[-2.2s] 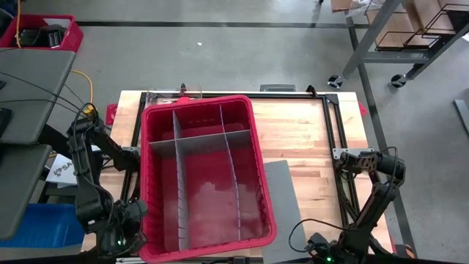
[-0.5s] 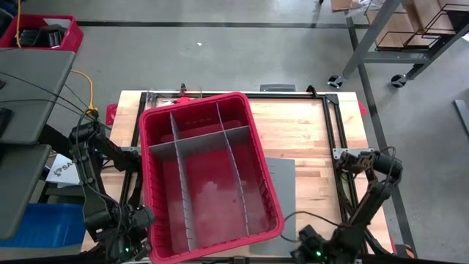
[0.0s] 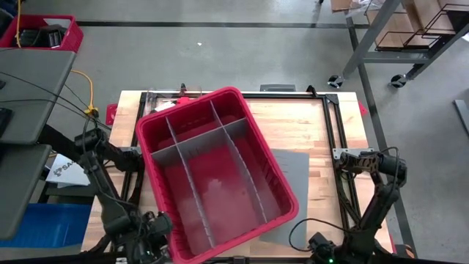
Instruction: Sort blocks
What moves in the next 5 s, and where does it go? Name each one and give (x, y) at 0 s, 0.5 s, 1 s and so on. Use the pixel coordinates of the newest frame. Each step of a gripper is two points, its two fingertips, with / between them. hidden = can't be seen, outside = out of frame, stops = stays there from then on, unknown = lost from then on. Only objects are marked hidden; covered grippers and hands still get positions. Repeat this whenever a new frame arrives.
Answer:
red bin with dividers: (215, 175) (228, 169) (227, 169) (224, 169) (217, 174) stops
gray slotted divider sheet: (286, 199) (303, 186) (303, 185) (303, 184) (303, 185) (303, 186) (303, 187) (303, 187) (303, 187) (303, 187) (302, 191)
robot's left gripper: (167, 241)/(167, 241) (189, 223)/(189, 223) (189, 240)/(189, 240) (191, 249)/(191, 249) (206, 225)/(206, 225) (252, 203)/(252, 203) (251, 168)/(251, 168) (239, 124)/(239, 124) (242, 135)/(242, 135) (255, 146)/(255, 146) (257, 167)/(257, 167)
robot's right gripper: outside (292, 245)/(292, 245) (315, 210)/(315, 210) (285, 202)/(285, 202) (260, 248)/(260, 248) (306, 250)/(306, 250) (303, 182)/(303, 182) (307, 133)/(307, 133) (299, 128)/(299, 128) (301, 144)/(306, 141) (300, 148)/(306, 143)

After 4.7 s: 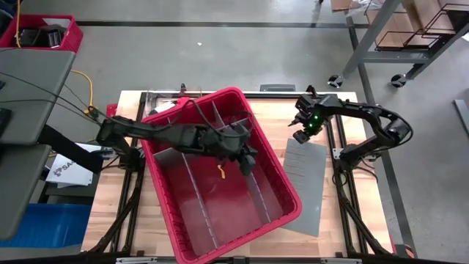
red bin with dividers: (217, 175) (215, 177) (214, 178) (214, 178) (214, 178) (207, 183) (201, 185) stops
gray slotted divider sheet: (303, 187) (302, 194) (301, 196) (301, 199) (300, 201) (292, 224) stops
robot's left gripper: (258, 153)/(258, 153) (248, 177)/(248, 177) (237, 186)/(237, 186) (230, 193)/(230, 193) (210, 204)/(210, 204) (178, 225)/(178, 225) (171, 224)/(171, 224) (230, 246)/(230, 246) (256, 259)/(256, 259) outside outside
robot's right gripper: (300, 141)/(307, 137) (302, 154)/(307, 149) (302, 157)/(305, 153) (302, 157)/(302, 157) (302, 164)/(302, 164) (305, 185)/(305, 185) (304, 193)/(304, 193) (304, 226)/(304, 226) outside outside outside

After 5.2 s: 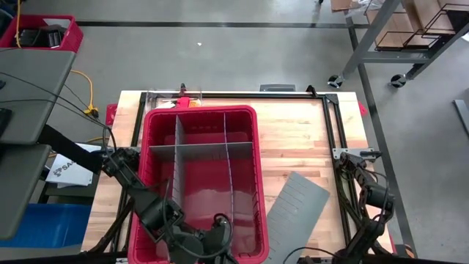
gray slotted divider sheet: (290, 221) (290, 221) (290, 221) (291, 225) (284, 223) (278, 221) (283, 220) stops
robot's left gripper: outside outside outside outside outside (244, 261)/(244, 261) (245, 257)/(245, 257) (244, 258)/(244, 258) (245, 258)/(245, 258) (244, 260)/(244, 260) outside

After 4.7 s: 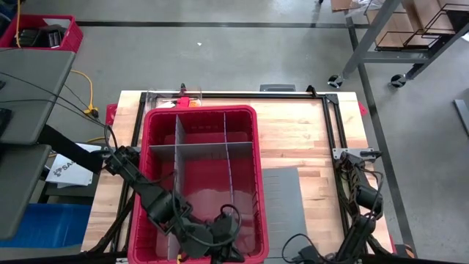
gray slotted divider sheet: (282, 219) (286, 222) (286, 222) (286, 222) (286, 222) (288, 222) (290, 221) (310, 181) (305, 139) (279, 127) (256, 139)
robot's left gripper: (242, 262)/(242, 262) outside outside outside outside outside outside (220, 239)/(220, 239) (191, 162)/(191, 162) (198, 113)/(202, 123) (182, 62)/(186, 67)
robot's right gripper: outside outside outside outside outside outside outside (321, 246)/(321, 246) (310, 203)/(310, 203) (292, 184)/(292, 184) (304, 198)/(304, 198)

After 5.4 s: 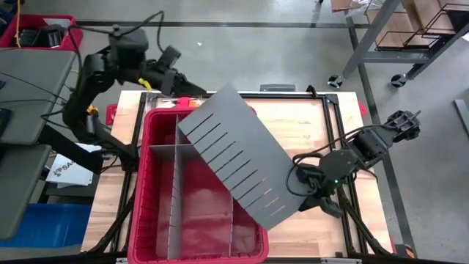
gray slotted divider sheet: (245, 156) (245, 152) (245, 151) (235, 144) (210, 118) (188, 78) (172, 71) (168, 72) (169, 73) (171, 72) (182, 71)
robot's left gripper: (206, 92)/(206, 93) (211, 101)/(212, 101) (215, 117)/(214, 118) (204, 119)/(204, 119) (175, 99)/(175, 99) (122, 65)/(122, 65) (120, 68)/(120, 68) (110, 70)/(110, 70) (115, 70)/(115, 70) (114, 68)/(114, 68) (123, 65)/(123, 65)
robot's right gripper: (300, 210)/(300, 210) (303, 209)/(303, 209) (303, 209)/(303, 209) (294, 201)/(292, 196) (303, 150)/(304, 144) (289, 125)/(288, 118) (266, 119)/(265, 110) (265, 105)/(267, 97) (269, 100)/(268, 91) (280, 95)/(279, 87) (277, 93)/(277, 85)

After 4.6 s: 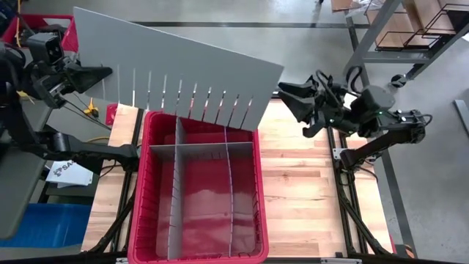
gray slotted divider sheet: (173, 73) (185, 70) (193, 74) (205, 92) (215, 118) (226, 135) (241, 147) (248, 155) (250, 158) stops
robot's left gripper: (116, 67)/(116, 67) (126, 65)/(126, 65) (132, 64)/(132, 64) (151, 83)/(151, 83) (173, 130)/(173, 130) (173, 130)/(173, 132) (167, 128)/(167, 132) (180, 154)/(182, 160) (176, 179)/(178, 185) (190, 188)/(193, 191) (195, 180)/(198, 184)
robot's right gripper: (278, 93)/(278, 85) (277, 92)/(277, 84) (278, 94)/(277, 87) (275, 100)/(275, 100) (278, 122)/(278, 122) (276, 127)/(276, 127) (276, 128)/(276, 128) (276, 133)/(276, 133) stops

